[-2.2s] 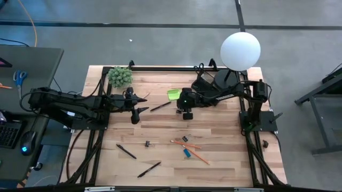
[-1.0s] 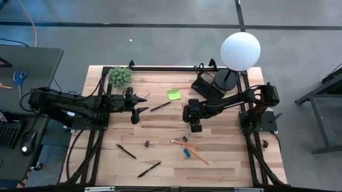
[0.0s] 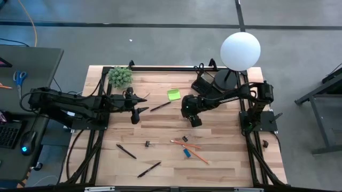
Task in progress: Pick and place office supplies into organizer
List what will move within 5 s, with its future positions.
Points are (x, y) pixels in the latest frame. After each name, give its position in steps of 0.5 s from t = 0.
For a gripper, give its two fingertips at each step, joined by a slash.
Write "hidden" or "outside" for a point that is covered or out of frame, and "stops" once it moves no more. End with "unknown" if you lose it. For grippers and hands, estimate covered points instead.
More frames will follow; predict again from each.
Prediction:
robot's right gripper: (187, 119)/(185, 111) (187, 119)/(185, 114) (188, 115)/(187, 112) (185, 111)/(184, 107) (186, 118)/(184, 110) (185, 114)/(183, 106) (183, 112)/(181, 105) (184, 111)/(182, 105) (186, 113)/(184, 107) (188, 113)/(186, 108) (186, 108)/(185, 104)

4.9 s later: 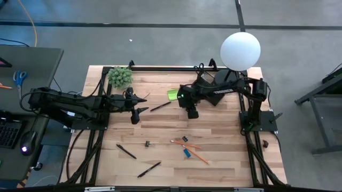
robot's left gripper: (147, 101)/(149, 108) (147, 101)/(148, 108) (147, 101)/(148, 108) (147, 101)/(148, 108) (147, 101)/(148, 108) (147, 101)/(149, 107) (148, 100)/(150, 106) (149, 98)/(151, 105) (151, 103)/(151, 109) (150, 110)/(150, 117) (149, 117)/(149, 123)
robot's right gripper: (185, 110)/(185, 106) (186, 95)/(186, 90) (193, 87)/(195, 82) (196, 89)/(198, 84) (196, 89)/(198, 83) (192, 97)/(194, 91) (190, 113)/(191, 106) (185, 120)/(187, 113) (181, 130)/(184, 124) (185, 142)/(183, 135) (186, 141)/(182, 133)

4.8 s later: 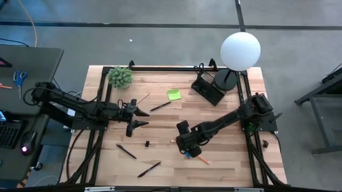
robot's right gripper: (184, 144)/(180, 137) (186, 142)/(182, 134) (186, 142)/(182, 134) (186, 141)/(185, 133) (185, 140)/(186, 132) (186, 141)/(187, 133) (187, 140)/(189, 133) (187, 139)/(188, 135) (186, 114)/(187, 110) (195, 91)/(197, 87) (197, 86)/(200, 82)

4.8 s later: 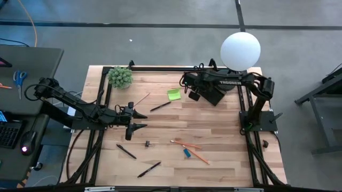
robot's right gripper: (198, 86)/(200, 82) (197, 86)/(200, 81) (192, 97)/(195, 91) (189, 116)/(190, 110) (189, 133)/(191, 127) (188, 144)/(190, 137) (176, 142)/(177, 137) (174, 143)/(175, 138) (173, 144)/(173, 141) (174, 144)/(174, 140) (177, 143)/(177, 139)

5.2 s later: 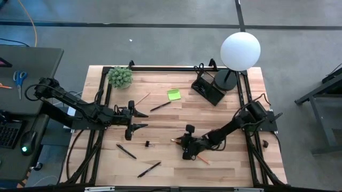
orange pencil: (186, 143) (187, 140) (188, 139) (188, 139) (188, 136) (189, 130) (189, 129) (189, 130) stops
robot's left gripper: (148, 117)/(148, 125) (148, 117)/(148, 125) (148, 117)/(148, 125) (148, 117)/(148, 125) (148, 117)/(148, 125) (152, 117)/(152, 125) (167, 126)/(166, 134) (173, 126)/(173, 134) (177, 130)/(177, 139) (177, 130)/(177, 136) (177, 132)/(177, 133)
robot's right gripper: (177, 142)/(177, 139) (179, 138)/(179, 138) (181, 138)/(182, 136) (181, 139)/(181, 137) (177, 135)/(177, 135) (179, 127)/(179, 126) (179, 128)/(179, 128) (179, 131)/(179, 130) stops

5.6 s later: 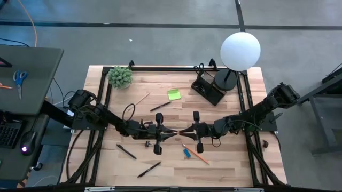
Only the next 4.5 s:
orange pencil: (188, 133) (189, 135) (189, 136) (191, 136) (193, 137) (196, 131) (196, 109) (202, 88) (204, 78) (204, 73)
robot's left gripper: (177, 133)/(177, 133) (178, 133)/(178, 133) (178, 135)/(178, 135) (181, 137)/(181, 137) (181, 141)/(181, 141) (181, 141)/(181, 142) (172, 134)/(172, 134) (170, 134)/(170, 134) (170, 134)/(170, 134) (173, 121)/(173, 121)
robot's right gripper: (179, 134)/(179, 134) (181, 138)/(180, 136) (181, 139)/(181, 138) (181, 138)/(181, 137) (184, 141)/(184, 140) (183, 138)/(183, 138) (188, 101)/(189, 100) (201, 79)/(201, 79) (201, 69)/(202, 69) (197, 66)/(197, 66)

